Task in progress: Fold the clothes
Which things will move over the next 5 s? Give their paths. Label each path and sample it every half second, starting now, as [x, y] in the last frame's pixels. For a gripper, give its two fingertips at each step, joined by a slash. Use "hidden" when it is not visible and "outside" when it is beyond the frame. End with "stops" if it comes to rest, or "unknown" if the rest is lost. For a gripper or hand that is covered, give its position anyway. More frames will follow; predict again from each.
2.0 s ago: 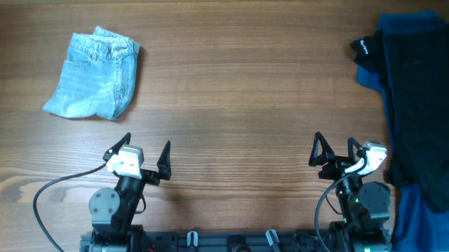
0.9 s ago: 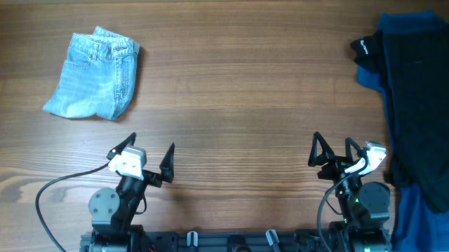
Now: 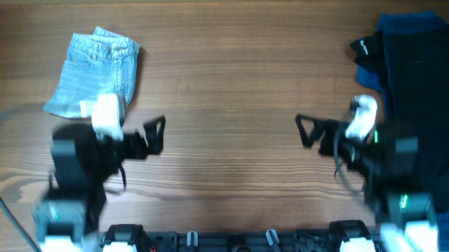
black shorts: [423, 115] [423, 115] [423, 115] [381, 111] [329, 105] [283, 106] [275, 109] [263, 95] [260, 92] stops
robot's left gripper: [125, 117]/[162, 118] [128, 93]/[164, 86] [128, 94]/[164, 86] [128, 93]/[164, 86] [129, 95]/[165, 88] [128, 94]/[164, 87] [141, 86]/[151, 84] [150, 70]/[168, 66] [168, 57]/[185, 54] [176, 61]/[176, 61] [171, 58]/[171, 58]
robot's right gripper: [298, 116]/[327, 120] [342, 42]/[377, 53] [394, 52]/[418, 71] [399, 68]/[400, 68] [328, 35]/[329, 36] [207, 96]/[221, 90] [301, 89]/[303, 90] [275, 66]/[279, 69] [284, 62]/[293, 66] [304, 60]/[319, 64] [323, 46]/[339, 54]

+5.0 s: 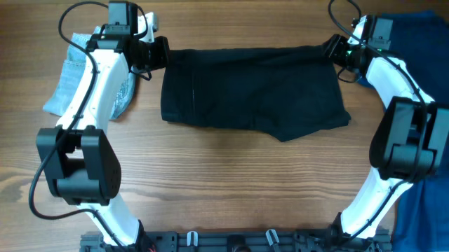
black shorts: [257, 91] [257, 91] [257, 90] [277, 68] [250, 117] [265, 111] [277, 122] [276, 100] [265, 97] [265, 98] [261, 98]
robot's left gripper: [171, 58]/[171, 58] [179, 59]/[179, 59] [178, 56]/[178, 56] [157, 40]/[157, 40] [92, 124]/[92, 124] [88, 91]/[88, 91] [100, 106]/[100, 106] [145, 1]/[145, 1] [154, 22]/[190, 23] [165, 105]/[185, 106] [171, 120]/[173, 120]
robot's right gripper: [323, 46]/[339, 54] [317, 44]/[331, 51] [324, 47]/[324, 48] [377, 21]/[378, 21] [437, 65]/[437, 65] outside outside outside outside/[388, 7] [380, 5]/[402, 18] [378, 12]/[399, 25]

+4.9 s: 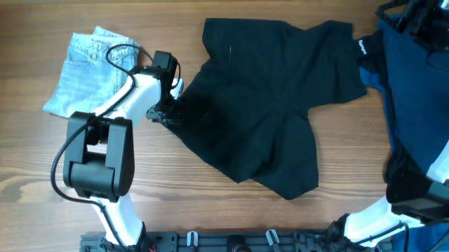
black shorts: [265, 98] [247, 99] [236, 100] [236, 100] [236, 100] [236, 100] [236, 100] [243, 103] [252, 96] stops
robot's left gripper: [169, 120]/[181, 121] [139, 132]/[139, 132] [141, 128]/[147, 125] [142, 123]/[149, 119] [142, 121]/[150, 118] [142, 121]/[150, 118] [142, 122]/[151, 118] [141, 121]/[151, 117] [142, 121]/[151, 117] [156, 125]/[168, 121] [173, 140]/[177, 140]
robot's right gripper: [378, 11]/[400, 24] [350, 35]/[374, 46] [303, 115]/[313, 120] [292, 142]/[292, 142] [308, 112]/[326, 113] [296, 162]/[296, 162] [295, 141]/[317, 145] [303, 157]/[304, 157] [333, 93]/[333, 93] [316, 111]/[345, 121] [297, 143]/[321, 153]

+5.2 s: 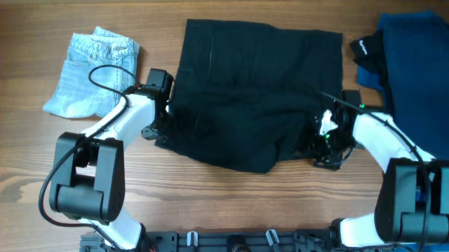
black shorts: [254, 94] [251, 92] [255, 102] [256, 103] [258, 105] [258, 103] [258, 102] [259, 104] [259, 104] [259, 102] [258, 99]
robot's left gripper: [167, 133]/[167, 133] [151, 131]/[151, 131] [147, 132]/[147, 132] [145, 136]/[150, 134] [149, 139]/[165, 134] [144, 139]/[173, 130] [143, 140]/[173, 131] [143, 141]/[172, 131] [142, 141]/[172, 132] [142, 149]/[172, 140] [157, 159]/[170, 151]
robot's right gripper: [291, 153]/[313, 165] [310, 142]/[311, 142] [308, 146]/[325, 154] [301, 160]/[325, 172] [291, 183]/[312, 199] [298, 174]/[307, 183] [314, 166]/[320, 172] [311, 180]/[326, 198] [313, 190]/[314, 191] [321, 165]/[321, 166] [321, 161]/[322, 162]

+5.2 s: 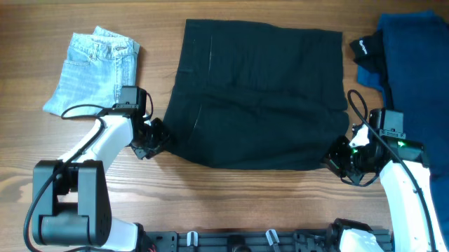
black shorts: [258, 98] [248, 103] [245, 96] [248, 86] [247, 84] [246, 84] [246, 84] [253, 83] [238, 92] [218, 104] [198, 116]
robot's left gripper: [161, 150]/[170, 142] [160, 163]/[161, 163] [145, 109]/[145, 109] [151, 89]/[151, 89] [157, 71]/[158, 70] [135, 108]/[161, 92] [152, 102]/[175, 87] [171, 90]/[181, 85] [157, 111]/[157, 111] [153, 76]/[153, 76] [141, 83]/[151, 84]
robot's right gripper: [322, 161]/[322, 161] [331, 149]/[331, 149] [335, 90]/[335, 90] [330, 46]/[330, 46] [319, 38]/[319, 38] [316, 51]/[319, 61] [308, 96]/[323, 106] [308, 97]/[322, 107] [307, 106]/[320, 115] [302, 106]/[314, 115] [250, 113]/[251, 113]

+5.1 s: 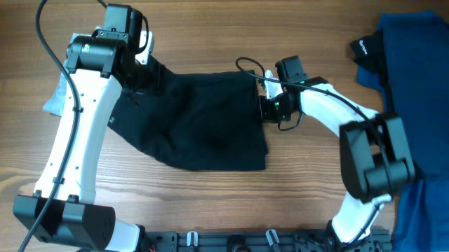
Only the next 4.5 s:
black shorts: [194, 118] [195, 119] [196, 119] [203, 119] [234, 117] [259, 115] [259, 115] [255, 122] stops
robot's left gripper: [131, 83]/[160, 86] [123, 83]/[163, 86] [129, 83]/[168, 84] [129, 82]/[168, 83] [129, 82]/[168, 83] [167, 86]/[190, 86] [190, 83]/[203, 86] [182, 122]/[183, 122] [150, 128]/[155, 127] [153, 129]/[179, 118]
robot's right gripper: [253, 118]/[254, 118] [302, 115]/[302, 115] [271, 101]/[285, 104] [252, 125]/[261, 125] [318, 109]/[319, 109] [313, 99]/[319, 101] [289, 114]/[293, 115] [293, 114]/[297, 116] [292, 123]/[294, 124] [289, 121]/[294, 124]

